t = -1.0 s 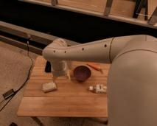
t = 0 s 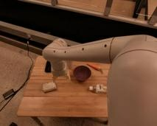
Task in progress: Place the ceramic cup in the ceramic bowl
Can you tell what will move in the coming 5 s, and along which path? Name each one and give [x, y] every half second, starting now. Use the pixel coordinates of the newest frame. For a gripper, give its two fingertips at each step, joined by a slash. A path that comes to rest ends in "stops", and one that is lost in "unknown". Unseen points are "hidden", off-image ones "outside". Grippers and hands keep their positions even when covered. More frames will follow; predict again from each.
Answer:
robot's right gripper: [55, 83]/[70, 81] [56, 81]/[71, 80] [62, 75]/[76, 72] [64, 67]/[77, 63] [67, 58]/[79, 55] [67, 57]/[79, 56] [67, 59]/[79, 58] [68, 60]/[79, 59] [71, 60]/[75, 60] [72, 59]/[73, 59] [72, 57]/[73, 57]

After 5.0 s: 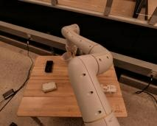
translucent white cup: [68, 60] [67, 59] [68, 60] [70, 60] [74, 64] [76, 66] [78, 68] [80, 70] [80, 69] [82, 71] [83, 71]
robot's right gripper: [72, 57]/[73, 57] [71, 57]/[72, 57] [73, 59]/[74, 59] [76, 59]/[77, 59] [80, 64]/[81, 64] [83, 66]/[84, 67] [84, 70]/[85, 70] [82, 69]/[89, 71] [79, 68]/[92, 72] [79, 68]/[93, 73] [80, 66]/[94, 70]

